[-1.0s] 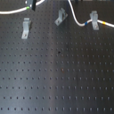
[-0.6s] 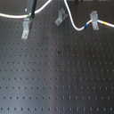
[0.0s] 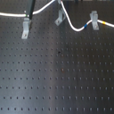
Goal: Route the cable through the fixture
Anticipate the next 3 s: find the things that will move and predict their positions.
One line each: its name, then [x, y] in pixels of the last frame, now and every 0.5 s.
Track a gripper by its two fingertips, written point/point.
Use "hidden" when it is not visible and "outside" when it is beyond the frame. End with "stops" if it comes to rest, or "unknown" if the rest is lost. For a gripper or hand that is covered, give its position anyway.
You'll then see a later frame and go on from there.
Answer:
white cable with colored bands: [63, 6] [62, 6] [59, 6] [60, 7] [61, 7] [59, 8] [59, 9]
robot gripper: [59, 4]/[61, 2] [58, 4]/[59, 2] [55, 5]/[56, 3] [56, 5]/[58, 4] [58, 6]/[59, 4] [57, 8]/[58, 6] [56, 10]/[58, 8]

